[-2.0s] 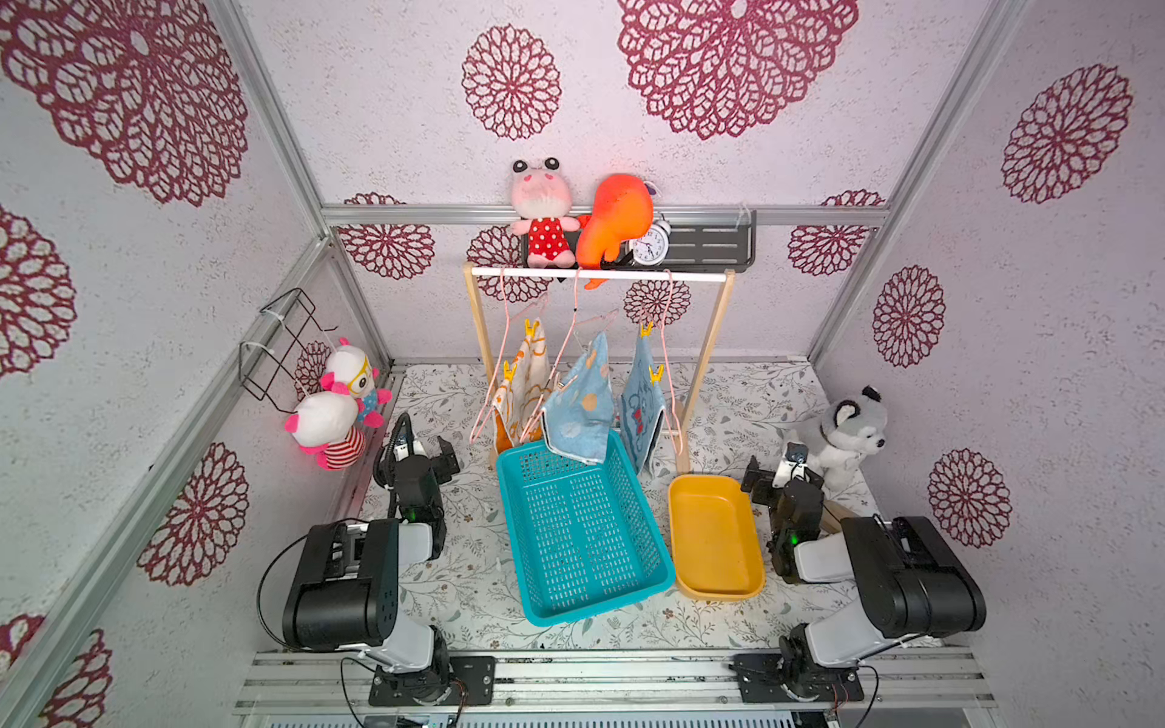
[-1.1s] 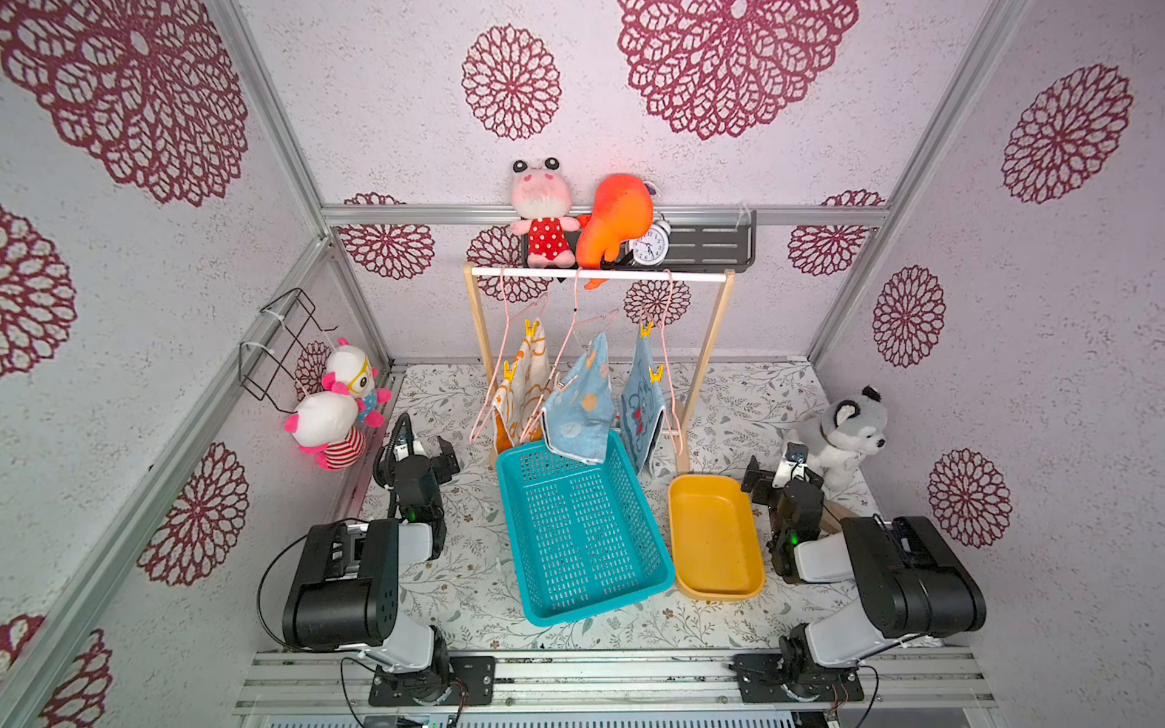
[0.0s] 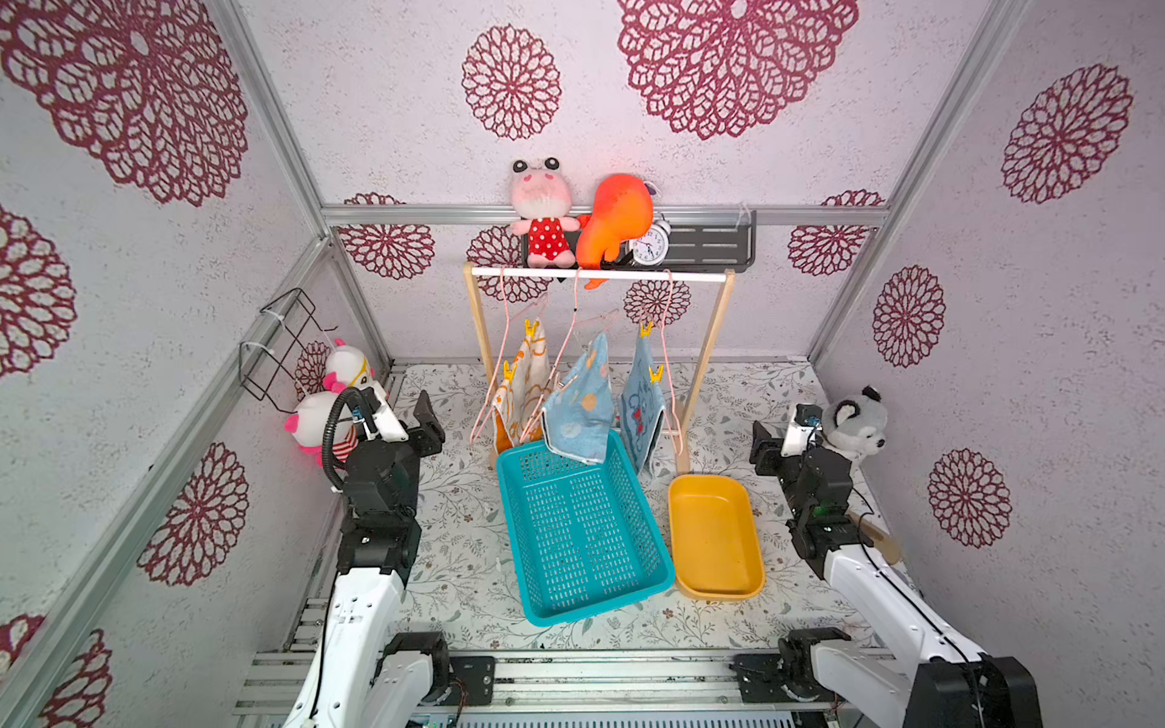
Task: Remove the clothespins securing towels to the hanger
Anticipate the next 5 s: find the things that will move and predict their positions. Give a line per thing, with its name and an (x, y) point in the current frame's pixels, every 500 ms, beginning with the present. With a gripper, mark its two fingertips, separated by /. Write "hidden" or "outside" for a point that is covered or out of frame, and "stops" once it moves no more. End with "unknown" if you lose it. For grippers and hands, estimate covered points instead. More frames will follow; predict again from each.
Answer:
pink wire hanger: (504, 359) (504, 359) (504, 359) (504, 359) (504, 359) (504, 359) (501, 359) (483, 362) (454, 387) (439, 440) (458, 441)
white and orange floral towel: (519, 389) (519, 389) (519, 389) (519, 389) (521, 389) (524, 388) (523, 389) (506, 397) (486, 419) (468, 482) (482, 497)
yellow clothespin: (531, 329) (531, 329) (531, 329) (531, 329) (536, 330) (540, 331) (538, 331) (518, 329) (498, 338) (496, 398) (523, 418)
yellow clothespin: (508, 371) (508, 371) (508, 371) (508, 371) (510, 372) (512, 373) (510, 373) (489, 378) (461, 401) (446, 460) (463, 469)
robot's left gripper: (389, 405)/(426, 395) (456, 372)/(486, 374) (484, 343)/(508, 346) (499, 324)/(521, 327) (501, 308)/(520, 310) (511, 311)/(518, 311) (510, 312)/(514, 312) (489, 305)/(493, 306) (446, 314)/(451, 315) (443, 374)/(447, 375) (469, 414)/(473, 415)
robot's right gripper: (755, 425)/(788, 426) (741, 427)/(772, 425) (738, 428)/(769, 425) (738, 427)/(768, 425) (738, 429)/(769, 427) (738, 430)/(768, 428) (738, 431)/(769, 429) (733, 417)/(763, 412) (721, 398)/(752, 387) (644, 414)/(665, 389) (589, 454)/(598, 421)

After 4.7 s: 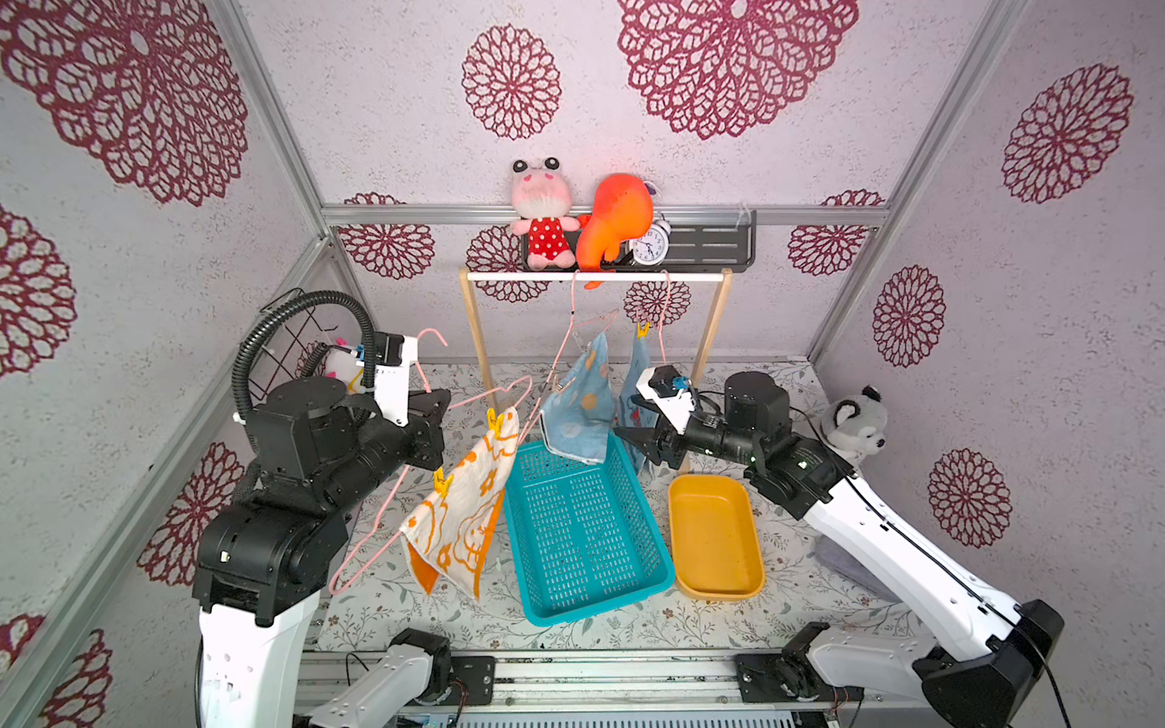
pink wire hanger: (433, 460) (475, 428) (516, 395) (531, 420) (535, 423) (537, 420) stops
white and orange floral towel: (461, 508) (497, 489) (533, 471) (544, 495) (549, 497) (552, 493) (562, 500) stops
yellow clothespin: (495, 422) (541, 415) (587, 408) (601, 444) (603, 450) (604, 448) (612, 453) stops
yellow clothespin: (440, 484) (478, 459) (516, 433) (530, 463) (532, 466) (533, 462) (539, 466) stops
robot's left gripper: (447, 393)/(451, 394) (495, 415)/(499, 416) (543, 356)/(545, 358) (561, 397)/(563, 399) (563, 395)/(565, 396) (559, 388)/(561, 389) (565, 393)/(567, 394) stops
robot's right gripper: (616, 430)/(632, 401) (583, 465)/(590, 432) (592, 472)/(599, 441) (603, 466)/(611, 435) (603, 479)/(610, 456) (615, 490)/(621, 467) (615, 461)/(621, 437) (609, 464)/(612, 441) (609, 461)/(611, 448) (610, 457)/(610, 452) (614, 449)/(615, 446)

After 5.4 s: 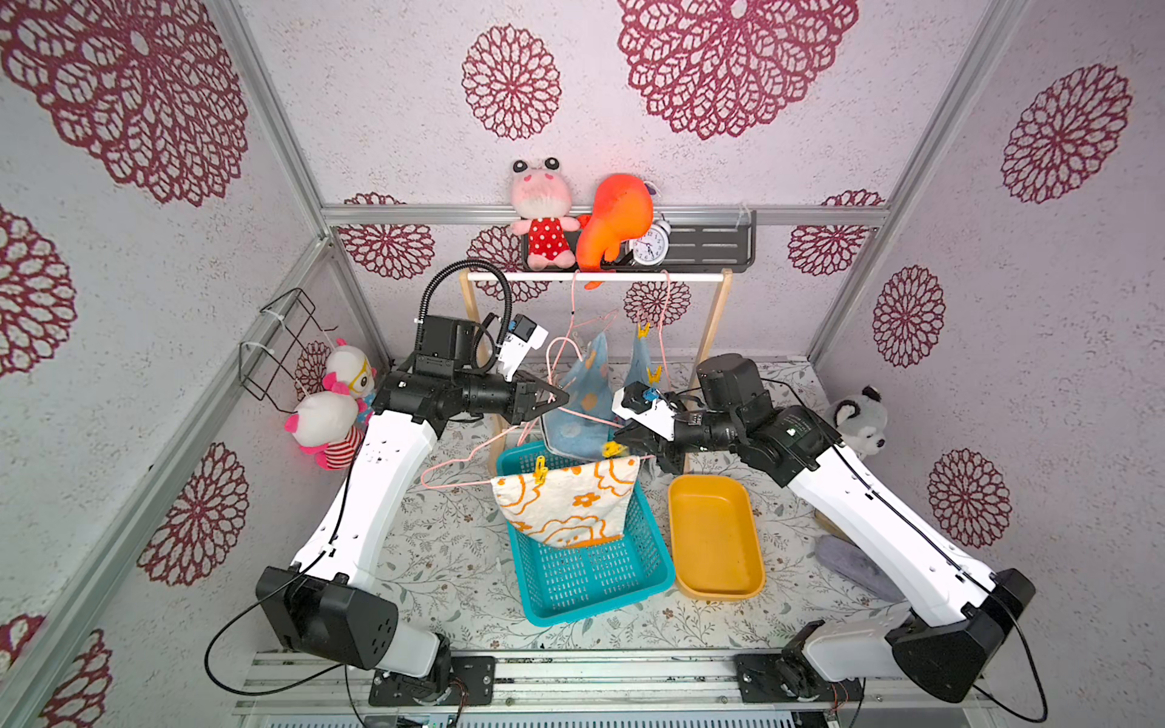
pink wire hanger: (544, 426) (532, 424) (518, 416) stops
white and orange floral towel: (568, 500) (558, 499) (550, 488) stops
yellow clothespin: (613, 448) (591, 567) (590, 575) (590, 575) (590, 575) (596, 576) (605, 578) (604, 570) (642, 553) (704, 549) (709, 548)
yellow clothespin: (541, 470) (532, 464) (525, 449) stops
robot's left gripper: (566, 397)/(567, 399) (555, 393)/(557, 394) (539, 382)/(542, 383) stops
robot's right gripper: (616, 439)/(617, 437) (651, 473)/(651, 473) (616, 530)/(619, 527) (589, 554)/(593, 551) (583, 557)/(587, 555) (588, 559)/(592, 556) (588, 560)/(592, 558) (592, 556)/(593, 556) (616, 506)/(617, 506) (708, 527)/(709, 526) (707, 526)/(715, 526)

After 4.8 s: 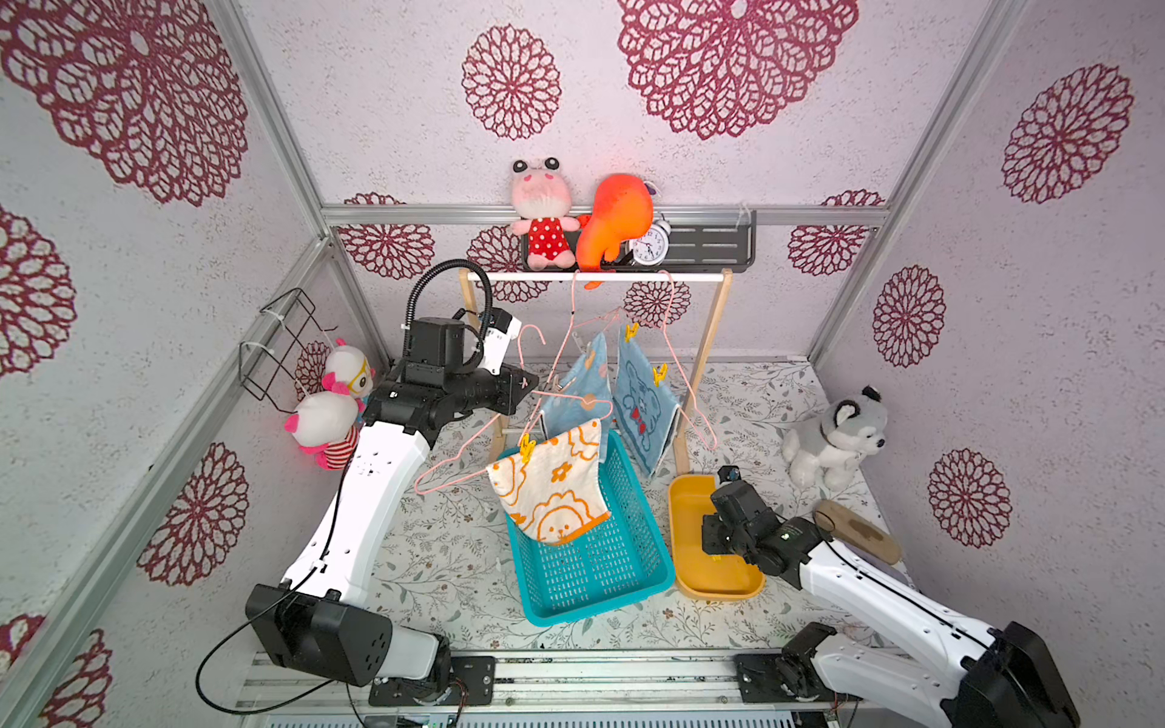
pink wire hanger: (513, 413) (517, 415) (527, 419) (537, 424) stops
white and orange floral towel: (550, 484) (552, 484) (558, 487) (564, 495) (569, 501) stops
yellow clothespin: (526, 446) (528, 448) (536, 455) (545, 463) (552, 470) (554, 471) (556, 471) (557, 472) (562, 474) (579, 476) (627, 499)
robot's left gripper: (536, 381)/(539, 381) (538, 381)/(540, 382) (548, 385)/(550, 387) (563, 395)/(566, 396) stops
robot's right gripper: (713, 527)/(714, 527) (706, 520)/(719, 520) (693, 475)/(705, 470) (608, 477)/(616, 463) (573, 476)/(578, 457) (555, 480)/(557, 460) (550, 481)/(552, 465) (549, 476)/(550, 470) (552, 473)/(552, 470) (558, 462)/(558, 459) (624, 493)/(625, 491)

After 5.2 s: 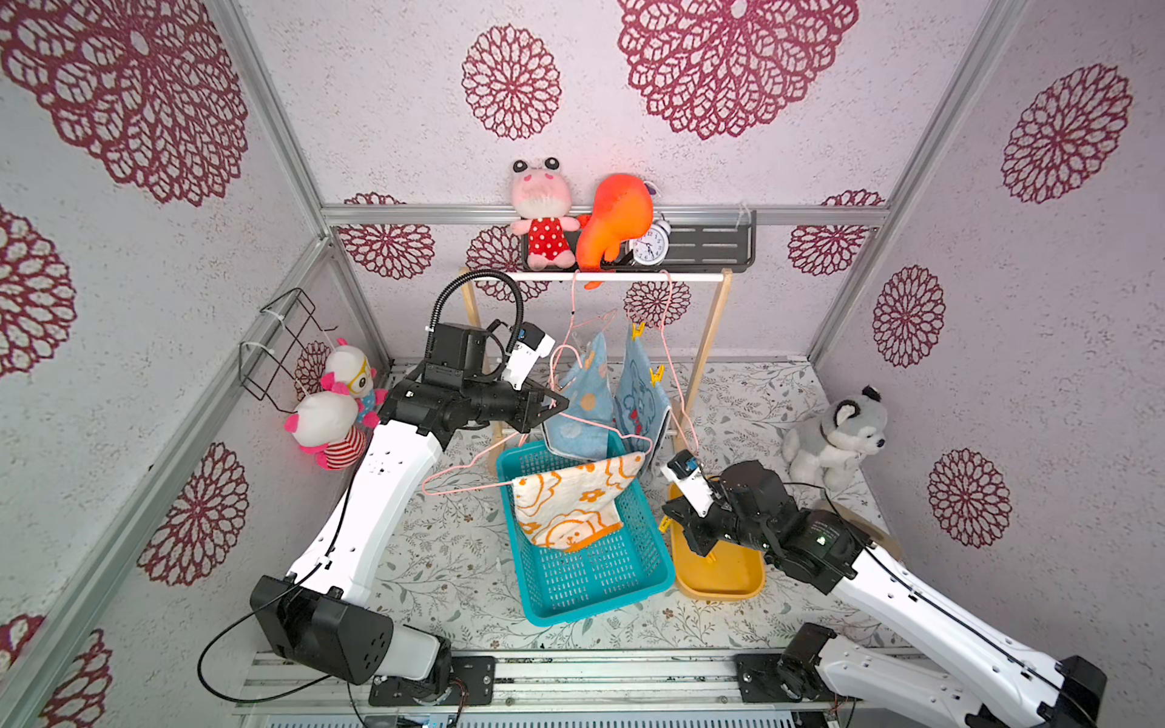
pink wire hanger: (541, 430) (541, 430) (541, 430) (541, 430) (541, 430) (541, 430) (539, 429) (535, 428) (524, 426) (515, 424) (510, 422)
yellow clothespin: (666, 521) (703, 534) stops
robot's left gripper: (566, 403)/(568, 404) (565, 403)/(568, 404) (565, 403)/(567, 404) (566, 403)/(568, 404) (565, 402)/(567, 403) (566, 402)/(568, 403) (565, 401)/(567, 403) (560, 399)/(563, 400) (552, 394)/(555, 395) (540, 394)/(543, 395) (537, 394)/(540, 394)
robot's right gripper: (664, 508)/(665, 507) (705, 522)/(708, 521) (703, 517)/(720, 514) (689, 487)/(702, 482) (653, 491)/(663, 486) (634, 472)/(641, 469) (633, 476)/(634, 476) (611, 484)/(611, 483) (591, 453)/(592, 452) (576, 424)/(576, 423) (573, 408)/(574, 407)

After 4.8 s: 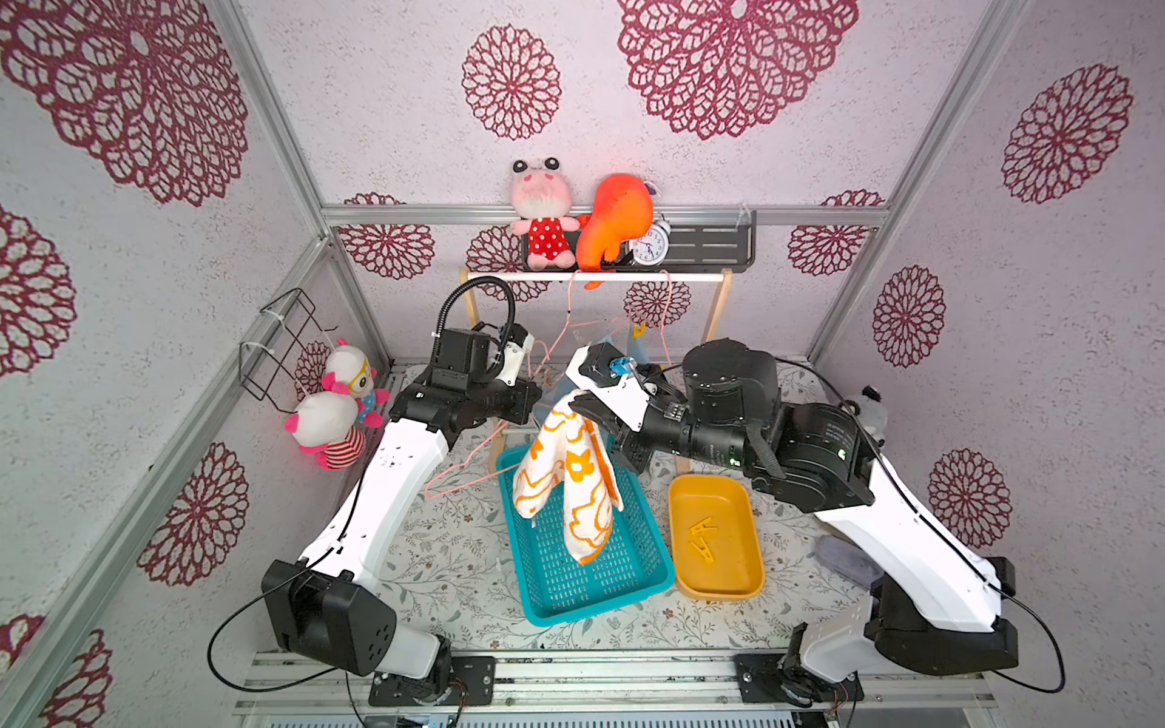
pink wire hanger: (510, 422) (510, 421) (513, 419) (513, 417) (513, 417) (513, 416) (508, 413) (479, 400) (456, 385) (476, 365) (487, 356)
white and orange floral towel: (568, 479) (580, 517) (590, 537) (592, 546) (587, 543) stops
robot's left gripper: (537, 393)/(541, 394) (535, 393)/(538, 394) (536, 390)/(539, 391) (536, 385)/(539, 386) (536, 384)/(539, 385) (536, 384)/(539, 385) (540, 380)/(543, 381) (498, 348)/(502, 350) (456, 330)/(460, 331) (484, 307)/(488, 307) (494, 303)/(497, 304)
robot's right gripper: (571, 406)/(572, 405) (583, 446)/(584, 445) (603, 493)/(603, 492) (596, 520)/(597, 520) (588, 521)/(589, 521) (584, 515)/(599, 501) (596, 494)/(616, 477) (633, 480)/(654, 464) (638, 488)/(658, 473) (644, 486)/(665, 472) (649, 484)/(670, 470)

